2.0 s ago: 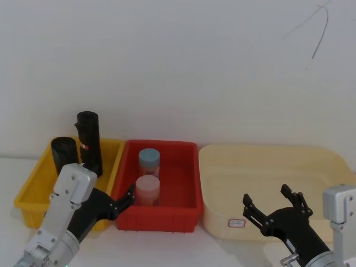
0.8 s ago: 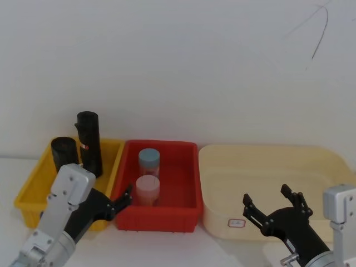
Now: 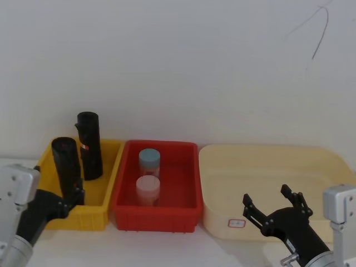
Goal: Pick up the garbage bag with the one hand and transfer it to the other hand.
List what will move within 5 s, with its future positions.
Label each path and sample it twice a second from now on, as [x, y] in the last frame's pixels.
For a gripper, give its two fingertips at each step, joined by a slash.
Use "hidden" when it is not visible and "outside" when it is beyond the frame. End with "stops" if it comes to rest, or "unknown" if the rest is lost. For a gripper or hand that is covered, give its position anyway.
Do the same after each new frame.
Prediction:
black garbage bag roll: [68, 173] [68, 173] [68, 173] [68, 173] [72, 168] [85, 146] [114, 119] [146, 116] [165, 131] [184, 147] [195, 157]
robot's left gripper: [40, 168]/[81, 181] [28, 164]/[68, 173] [37, 154]/[75, 162] [48, 147]/[82, 155] [62, 144]/[83, 149] [73, 118]/[94, 124] [109, 84]/[129, 92] [154, 81]/[173, 91] [195, 100]/[212, 113] [200, 117]/[217, 130] [197, 124]/[213, 137]

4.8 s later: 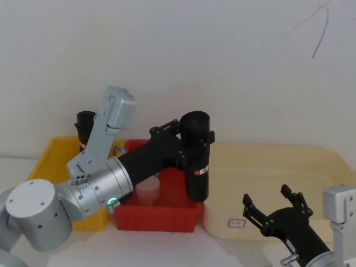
black garbage bag roll: [196, 156] [194, 159] [194, 160] [194, 160] [194, 160] [194, 160] [193, 160] [193, 159] [193, 159] [202, 152] [225, 147]
robot's left gripper: [198, 122]/[214, 135] [196, 125]/[212, 139] [196, 126]/[212, 140] [195, 126]/[211, 140] [195, 126]/[211, 140] [195, 126]/[211, 140] [195, 126]/[212, 140] [195, 126]/[211, 140] [195, 126]/[212, 140] [190, 122]/[217, 145] [189, 122]/[217, 146]
robot's right gripper: [244, 197]/[280, 187] [235, 195]/[270, 182] [215, 193]/[247, 178] [198, 195]/[229, 177] [186, 194]/[217, 175] [177, 191]/[207, 172] [173, 187]/[203, 168] [173, 183]/[197, 168] [179, 175]/[194, 167] [185, 169]/[201, 161] [209, 162]/[224, 155]

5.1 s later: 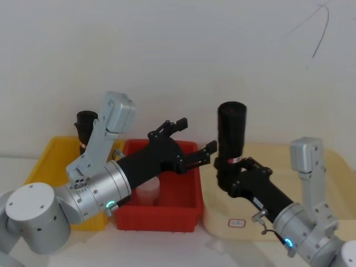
black garbage bag roll: [231, 146] [269, 143] [288, 142] [276, 180] [256, 183] [237, 187] stops
robot's left gripper: [189, 122]/[217, 146] [189, 122]/[217, 146] [189, 122]/[217, 146] [189, 122]/[217, 146] [189, 122]/[217, 146] [182, 119]/[211, 142] [147, 112]/[179, 132] [99, 107]/[135, 125] [68, 107]/[107, 123] [57, 107]/[98, 122] [55, 107]/[95, 122]
robot's right gripper: [216, 160]/[232, 154] [253, 155]/[269, 152] [273, 154]/[289, 151] [272, 157]/[299, 151] [269, 156]/[303, 146] [259, 153]/[293, 141] [228, 161]/[259, 147] [200, 167]/[231, 150] [175, 172]/[204, 151] [149, 178]/[176, 154] [139, 179]/[165, 155]

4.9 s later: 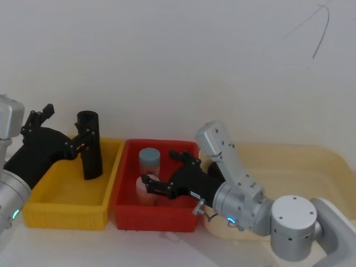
jar with pink lid: [148, 192] [148, 192] [148, 192] [148, 192] [148, 192] [151, 190] [154, 187] [162, 157] [206, 135] [215, 161] [223, 186]
robot's right gripper: [140, 178]/[166, 154] [134, 183]/[159, 158] [130, 185]/[155, 161] [130, 190]/[154, 166] [131, 194]/[154, 171] [136, 192]/[154, 175] [140, 189]/[157, 175] [149, 152]/[167, 139] [195, 128]/[215, 119] [235, 154]/[256, 146] [253, 162]/[281, 153]

